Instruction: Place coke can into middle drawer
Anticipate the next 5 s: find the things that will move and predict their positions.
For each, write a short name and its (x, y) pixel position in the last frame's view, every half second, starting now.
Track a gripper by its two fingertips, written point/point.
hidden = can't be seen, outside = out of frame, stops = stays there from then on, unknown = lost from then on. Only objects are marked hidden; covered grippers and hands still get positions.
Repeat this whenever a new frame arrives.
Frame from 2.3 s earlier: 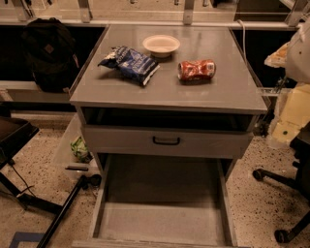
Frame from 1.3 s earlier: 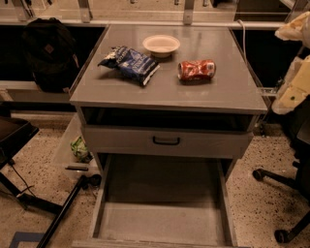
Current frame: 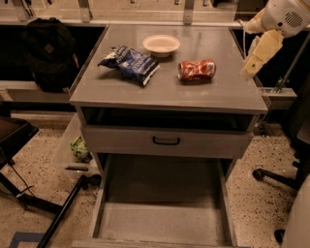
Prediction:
robot gripper: (244, 77)/(244, 28) (229, 66)/(234, 19) (208, 64)/(217, 20) (191, 67)/(200, 26) (185, 72)/(194, 30) (186, 77)/(195, 36) (196, 82)/(206, 42) (200, 84)/(211, 47) (196, 86)/(207, 48) (193, 86)/(202, 52) (192, 84)/(199, 59)

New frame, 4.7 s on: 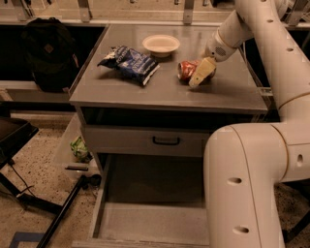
red coke can: (197, 70) (196, 71) (195, 69) (198, 62) (204, 48) (223, 35) (233, 40) (231, 78) (236, 88) (241, 99) (243, 116)
robot gripper: (192, 86)/(200, 55) (192, 82)/(198, 60) (193, 79)/(198, 60) (196, 73)/(202, 53) (201, 61)/(208, 37) (220, 54)/(230, 22) (229, 66)/(246, 23) (222, 104)/(240, 60) (226, 113)/(244, 69) (232, 125)/(249, 81) (235, 142)/(251, 97)

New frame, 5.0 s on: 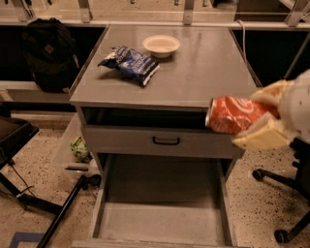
red coke can: (243, 116) (236, 157) (221, 206) (209, 233) (205, 242) (192, 225) (184, 210) (184, 208) (182, 203) (181, 200) (181, 200)
robot gripper: (235, 142)/(251, 97) (229, 179)/(242, 141) (215, 224)/(227, 193) (203, 242)/(215, 223) (200, 246)/(211, 233) (187, 239)/(200, 216) (180, 223)/(191, 202) (179, 221)/(191, 200) (177, 215)/(189, 196) (176, 211)/(187, 193) (176, 211)/(187, 193)

